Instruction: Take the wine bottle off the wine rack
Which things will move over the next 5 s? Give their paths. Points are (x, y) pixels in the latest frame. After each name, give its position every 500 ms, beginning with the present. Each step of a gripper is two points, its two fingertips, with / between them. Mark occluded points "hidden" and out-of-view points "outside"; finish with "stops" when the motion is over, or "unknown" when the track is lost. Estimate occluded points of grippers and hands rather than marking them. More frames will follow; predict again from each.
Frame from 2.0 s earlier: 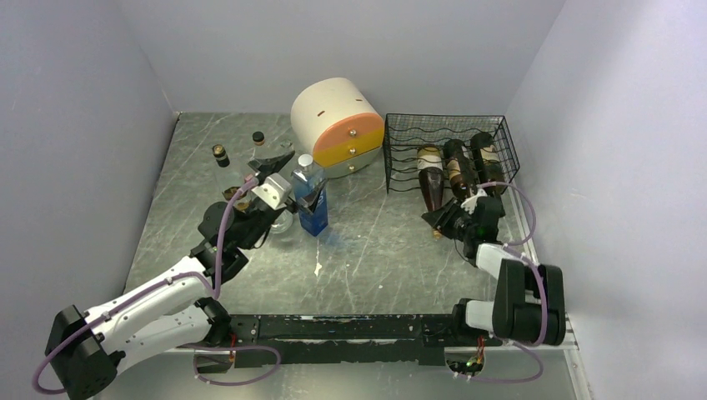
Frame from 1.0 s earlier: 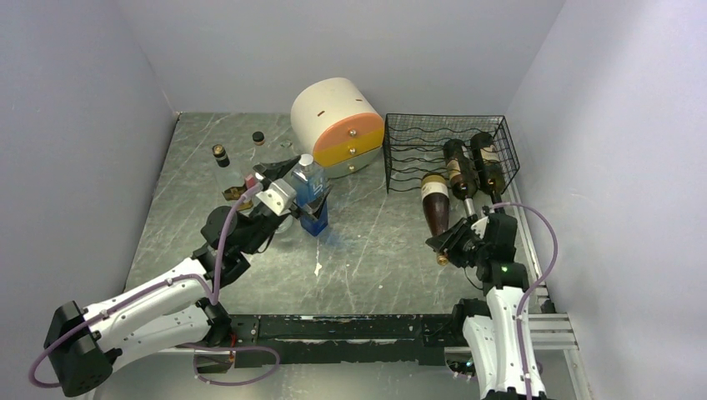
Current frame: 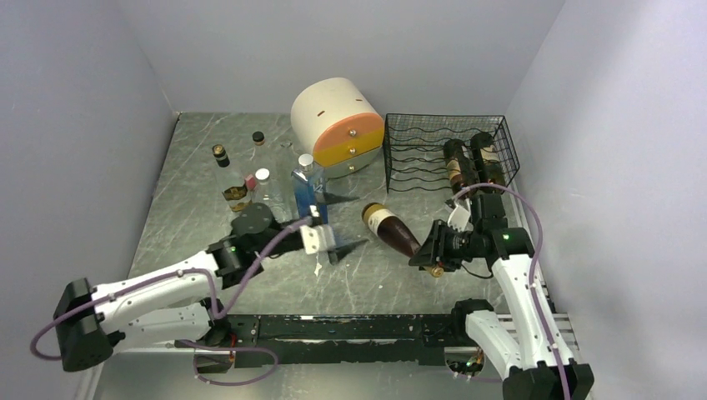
brown wine bottle with gold foil: (395, 233) (383, 236) (379, 240) (379, 240) (354, 247) (322, 252) (307, 244) (282, 223) (282, 215) stops
robot's left gripper: (360, 199)/(369, 239) (396, 230)/(395, 267) (404, 242)/(397, 272) (402, 240)/(399, 260) (384, 242)/(383, 263) (359, 240)/(364, 262) (303, 221)/(318, 232) (264, 195)/(283, 196) (274, 186)/(292, 190) (272, 191)/(292, 196) (264, 185)/(297, 193)
robot's right gripper: (411, 262)/(419, 265) (402, 265)/(410, 266) (401, 269)/(408, 270) (397, 263)/(411, 263) (397, 229)/(419, 224) (396, 210)/(421, 207) (394, 205)/(419, 203) (393, 206)/(417, 204) stops

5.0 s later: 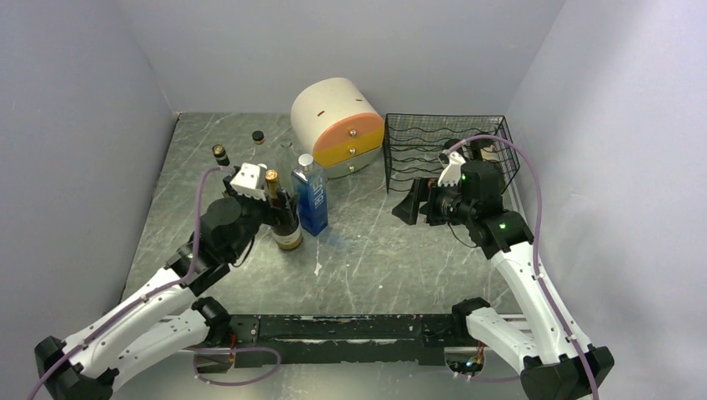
dark green wine bottle: (460, 171) (460, 171) (460, 171) (460, 171) (460, 171) (460, 171) (460, 171) (460, 171) (465, 189) (467, 201) (459, 210)
robot's left gripper: (263, 183)/(296, 192) (266, 131)/(299, 157) (389, 173)/(402, 214) (380, 185)/(397, 221) (369, 185)/(388, 220) (370, 186)/(388, 219) (372, 189)/(387, 220) (375, 194)/(388, 221) (375, 193)/(387, 220) (378, 198)/(390, 226) (377, 196)/(391, 227)
robot's right gripper: (394, 210)/(420, 209) (398, 199)/(425, 202) (453, 193)/(478, 212) (474, 195)/(494, 218) (467, 198)/(479, 217) (458, 203)/(463, 215) (461, 200)/(466, 211) (462, 200)/(465, 205) (467, 213)/(472, 219) (465, 226)/(469, 232) (458, 230)/(464, 237)

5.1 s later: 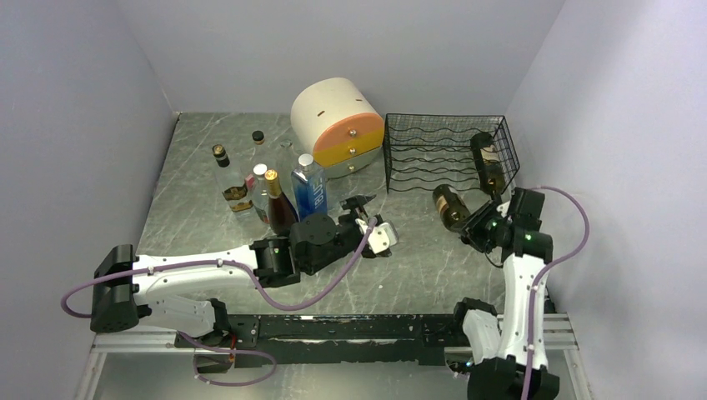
dark green wine bottle: (455, 212) (421, 222) (398, 235) (392, 243) (381, 252) (363, 261) (340, 261) (319, 240) (317, 231) (317, 236) (316, 236)
robot's left gripper: (376, 196)/(391, 227) (377, 196)/(393, 230) (394, 222)/(402, 260) (406, 236)/(411, 272) (413, 241)/(416, 253) (402, 240)/(407, 251) (363, 232)/(371, 242) (317, 208)/(326, 214) (324, 202)/(333, 209) (315, 206)/(331, 218) (304, 201)/(333, 222)
robot's right gripper: (455, 228)/(461, 235) (430, 233)/(437, 237) (410, 243)/(418, 245) (404, 251)/(412, 251) (405, 252)/(413, 251) (399, 236)/(422, 233) (405, 184)/(436, 183) (412, 175)/(446, 175) (417, 175)/(452, 176) (418, 175)/(453, 176) (412, 184)/(446, 186)

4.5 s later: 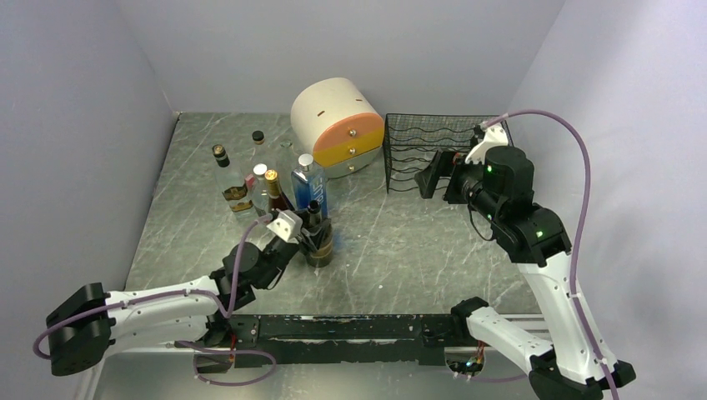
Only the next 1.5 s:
robot's left gripper: (315, 207)/(330, 217) (304, 201)/(333, 222) (273, 139)/(312, 157) (195, 77)/(243, 79)
robot's right gripper: (418, 175)/(453, 176) (412, 184)/(446, 186) (432, 174)/(469, 178) (463, 134)/(506, 138)

